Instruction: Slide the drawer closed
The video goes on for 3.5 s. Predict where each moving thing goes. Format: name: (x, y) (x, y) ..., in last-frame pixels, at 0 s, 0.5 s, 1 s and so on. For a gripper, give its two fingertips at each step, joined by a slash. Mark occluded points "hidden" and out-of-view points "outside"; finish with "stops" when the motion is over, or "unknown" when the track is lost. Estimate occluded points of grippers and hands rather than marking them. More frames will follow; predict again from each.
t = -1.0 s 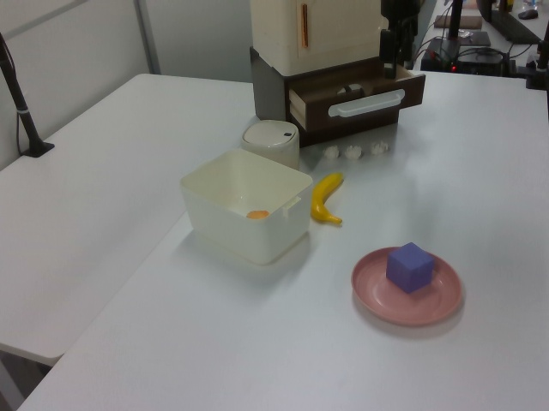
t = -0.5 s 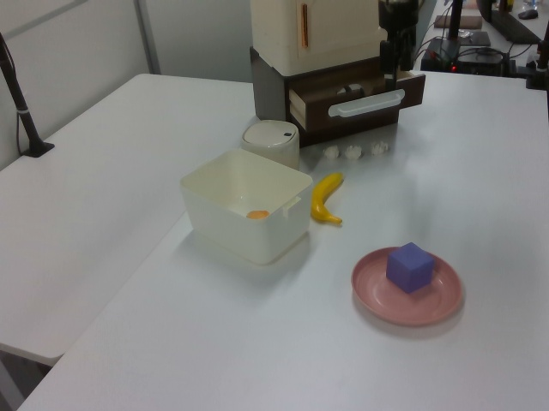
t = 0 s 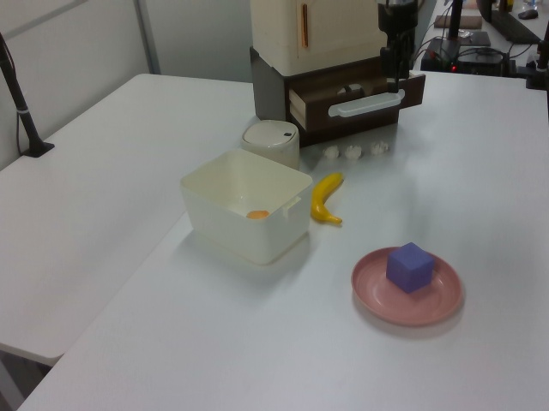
brown wooden drawer with white handle: (357, 96) (357, 96) (357, 96) (349, 88) (340, 80) stops
gripper: (405, 78)/(395, 91) (400, 101)/(398, 102) (378, 125)/(375, 126) (360, 113)/(357, 114) (355, 99)/(352, 100) (352, 89)/(344, 91) (397, 73)/(381, 86) (393, 81)/(384, 98)

